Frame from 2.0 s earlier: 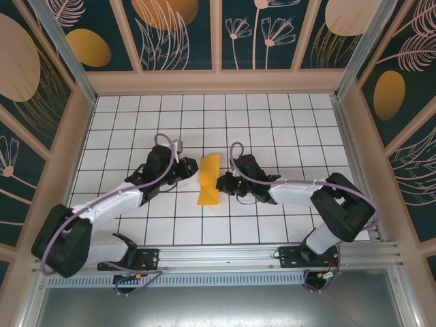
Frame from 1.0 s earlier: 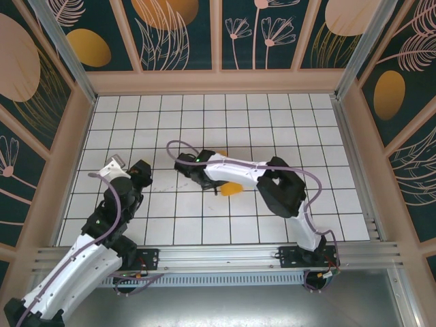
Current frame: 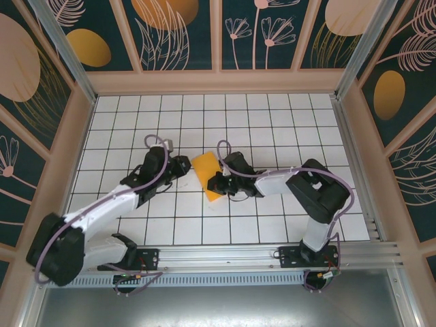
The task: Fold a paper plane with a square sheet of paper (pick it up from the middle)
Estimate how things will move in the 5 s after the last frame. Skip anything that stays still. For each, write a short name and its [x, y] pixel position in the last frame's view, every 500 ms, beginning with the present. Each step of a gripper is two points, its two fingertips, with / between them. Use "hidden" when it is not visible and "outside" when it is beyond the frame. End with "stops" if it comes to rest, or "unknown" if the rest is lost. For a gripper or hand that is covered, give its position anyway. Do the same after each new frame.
robot's left gripper: [184, 163]/[188, 161] [202, 166]/[204, 165] [199, 169]/[202, 167] [203, 167]/[206, 165] [203, 160]/[207, 158] [203, 158]/[207, 157] [200, 162]/[204, 160] [196, 171]/[201, 170] [205, 181]/[214, 184] [212, 190]/[224, 198] [211, 191]/[220, 196]
robot's right gripper: [207, 187]/[208, 187] [209, 192]/[209, 192] [205, 192]/[206, 192] [203, 199]/[203, 199] [206, 181]/[209, 182] [224, 179]/[231, 183] [218, 173]/[223, 176] [222, 178]/[222, 179] [218, 176]/[219, 176] stops

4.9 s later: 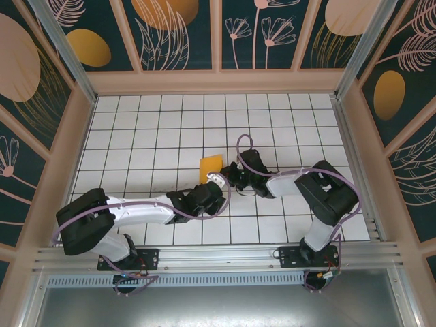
robot's left gripper: [210, 190]/[221, 197] [215, 193]/[215, 193] [221, 195]/[221, 195] [223, 193]/[223, 193] [222, 196]/[222, 196] [217, 195]/[217, 195] [211, 192]/[211, 192] stops
robot's right gripper: [218, 175]/[219, 175] [219, 175]/[220, 175] [225, 171]/[229, 175] [228, 163]/[229, 164] [217, 167]/[218, 167] [219, 174]/[220, 174] stops

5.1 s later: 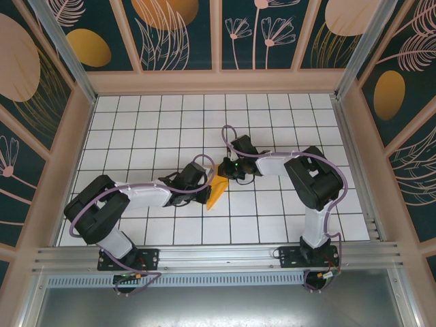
robot's right gripper: [219, 174]/[220, 174] [219, 174]/[220, 174] [226, 165]/[228, 166] [216, 191]/[216, 191] [213, 192]/[214, 192] [215, 195]/[216, 195] [220, 184]/[220, 184] [223, 189]/[223, 189] [228, 185]/[228, 185] [228, 178]/[228, 179] [229, 181]/[229, 181]

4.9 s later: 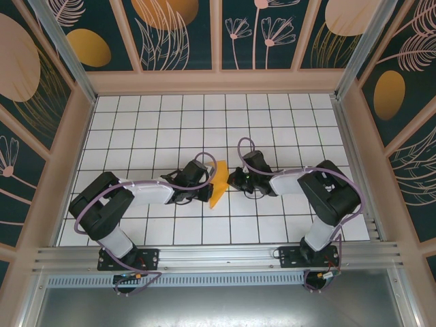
robot's right gripper: [229, 181]/[229, 182] [226, 182]/[226, 182] [217, 198]/[217, 198] [216, 200]/[216, 200] [213, 201]/[213, 201] [214, 202]/[215, 202] [212, 204]/[213, 204] [212, 202]/[213, 202] [213, 201]/[214, 201] [218, 196]/[218, 196] [223, 186]/[224, 186]

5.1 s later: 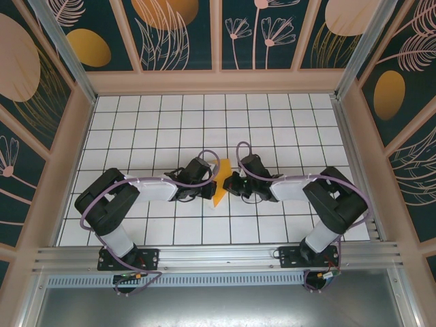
robot's left gripper: [214, 189]/[214, 189] [214, 189]/[214, 189] [214, 189]/[214, 189] [214, 189]/[214, 189] [214, 189]/[214, 189] [206, 184]/[212, 185] [212, 184]/[214, 184] [216, 190]/[217, 190] [214, 191]/[215, 191] [214, 191]/[215, 191] [208, 190]/[212, 190]
robot's right gripper: [223, 186]/[224, 187] [226, 179]/[226, 179] [228, 180]/[229, 181] [230, 176]/[231, 176] [230, 175]/[230, 176] [221, 178]/[221, 178] [224, 184]/[224, 184] [234, 182]/[239, 186] [228, 188]/[235, 193] [221, 189]/[226, 192] [221, 187]/[222, 188]

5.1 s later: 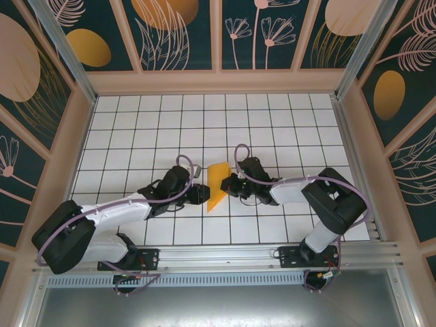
robot's left gripper: [205, 192]/[210, 192] [202, 193]/[210, 194] [203, 197]/[212, 198] [201, 194]/[210, 196] [199, 197]/[210, 198] [201, 198]/[208, 198] [202, 197]/[206, 197] [207, 196]/[208, 196] [205, 199]/[206, 199] stops
robot's right gripper: [220, 187]/[221, 187] [213, 186]/[214, 187] [214, 179]/[219, 183] [213, 181]/[217, 183] [212, 181]/[215, 182] [212, 181]/[215, 182] [212, 181]/[215, 182] [217, 173]/[223, 176] [238, 166]/[244, 168] [213, 185]/[215, 185] [206, 188]/[207, 188]

